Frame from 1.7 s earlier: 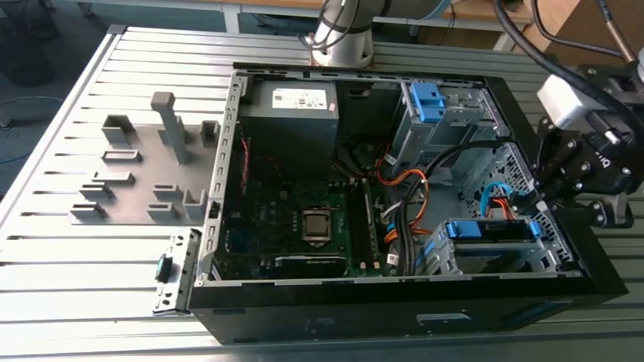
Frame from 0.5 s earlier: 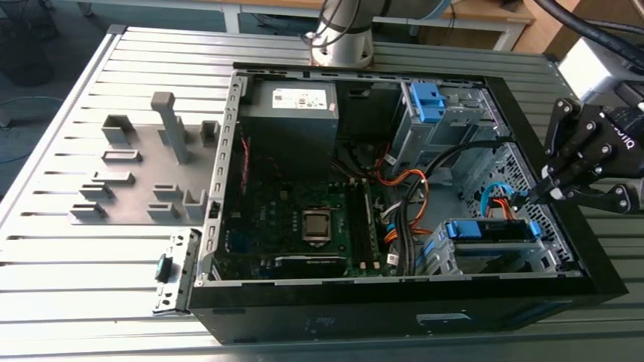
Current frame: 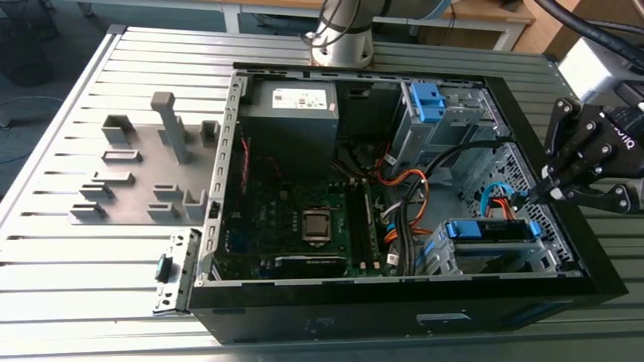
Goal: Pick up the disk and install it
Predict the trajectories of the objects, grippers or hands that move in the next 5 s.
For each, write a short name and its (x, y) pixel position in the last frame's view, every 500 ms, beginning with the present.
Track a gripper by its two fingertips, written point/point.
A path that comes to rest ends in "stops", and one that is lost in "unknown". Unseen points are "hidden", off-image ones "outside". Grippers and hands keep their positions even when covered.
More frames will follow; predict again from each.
gripper: (540, 199)/(540, 199) (540, 199)/(540, 200) (535, 189)/(545, 209) (531, 186)/(542, 212) (521, 186)/(532, 211) (517, 189)/(528, 214) (517, 189)/(528, 214) (519, 194)/(525, 209) (521, 199)/(523, 204) (521, 200)/(523, 204) (515, 204)/(517, 209)

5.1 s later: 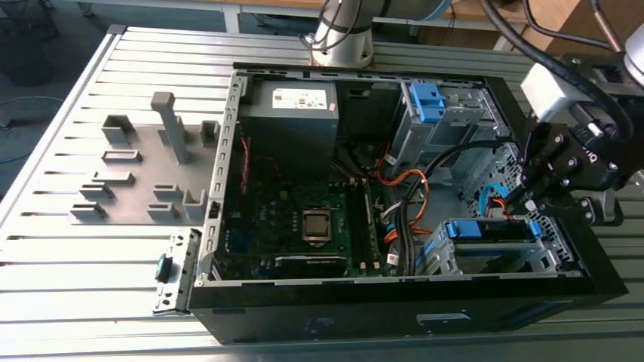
gripper: (515, 205)/(516, 210) (509, 210)/(511, 214) (504, 213)/(506, 217) (503, 215)/(505, 220) (504, 216)/(506, 220) (504, 216)/(505, 221) (504, 218)/(506, 222) stops

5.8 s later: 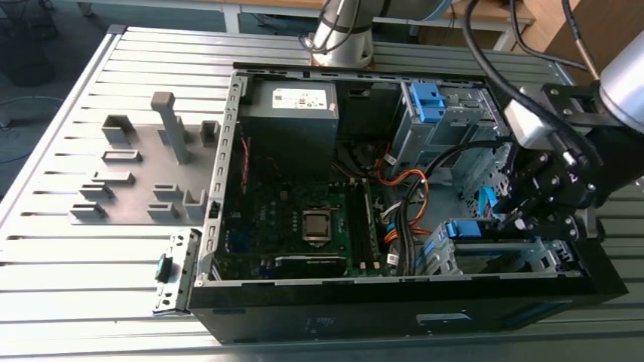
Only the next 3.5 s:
gripper: (502, 213)/(508, 229) (505, 210)/(511, 225) (506, 216)/(508, 221) (504, 220)/(504, 221) (503, 223)/(503, 224) (506, 222)/(506, 222) (513, 218)/(513, 218) (520, 214)/(520, 214)

